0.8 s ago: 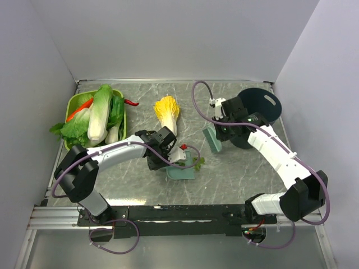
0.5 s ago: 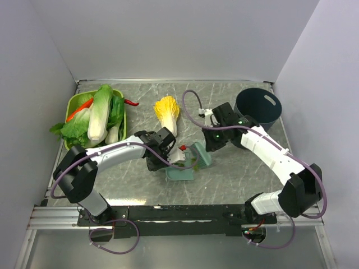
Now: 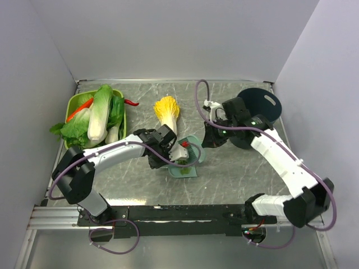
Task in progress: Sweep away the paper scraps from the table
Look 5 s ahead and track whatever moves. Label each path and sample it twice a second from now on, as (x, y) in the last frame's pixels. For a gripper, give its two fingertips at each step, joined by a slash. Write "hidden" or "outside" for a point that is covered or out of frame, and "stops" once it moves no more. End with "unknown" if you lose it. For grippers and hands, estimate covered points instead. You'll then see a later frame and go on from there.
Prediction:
teal dustpan: (179, 164) (185, 159) (201, 126) (218, 98) (229, 79) (237, 73) (246, 71) (253, 75) (256, 74) (231, 85) (181, 116)
teal hand brush: (197, 147) (212, 121) (253, 81) hidden hidden (285, 162) (283, 161) (281, 160) (279, 160) (273, 157) (260, 151)
green paper scraps: (185, 165) (193, 160) (204, 132) (218, 105) (231, 86) (239, 81) (246, 79) (251, 89) hidden hidden hidden
robot's left gripper: (158, 163)/(159, 168) (161, 160)/(162, 165) (174, 134)/(175, 138) (192, 108)/(194, 113) (204, 92)/(207, 96) (216, 83)/(218, 88) (222, 75)/(223, 79) (227, 71)/(227, 75) (231, 68)/(230, 71) (210, 58)/(211, 63) (153, 124)/(155, 128)
robot's right gripper: (203, 145)/(204, 145) (221, 121)/(222, 121) (260, 88)/(261, 88) (310, 113)/(311, 114) (292, 160)/(293, 161) (285, 160)/(286, 161) (284, 160)/(285, 160) (282, 159)/(284, 160) (281, 159)/(282, 159) (281, 155)/(282, 155) (260, 151)/(261, 151)

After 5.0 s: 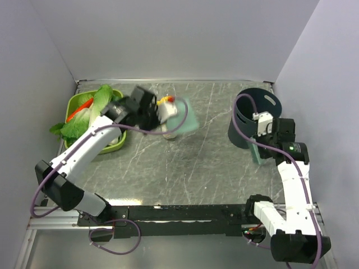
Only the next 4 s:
teal dustpan: (179, 118) (163, 160) (165, 163) stops
teal hand brush: (260, 151) (226, 152) (219, 136) hidden hidden hidden (213, 150) stops
robot's left gripper: (153, 124)/(155, 128) (140, 164)/(141, 168) (144, 165)/(145, 169) (147, 163)/(149, 171) (143, 154)/(148, 168) (138, 154)/(146, 170) (136, 152)/(145, 167) (130, 129)/(144, 141) (99, 84)/(119, 86)
robot's right gripper: (260, 151)/(261, 151) (231, 155)/(231, 154) (218, 129)/(218, 128) (215, 127)/(215, 126) (215, 129)/(215, 128) (214, 137)/(214, 136) (211, 163)/(215, 148) (207, 150)/(217, 132) (216, 104)/(238, 93)

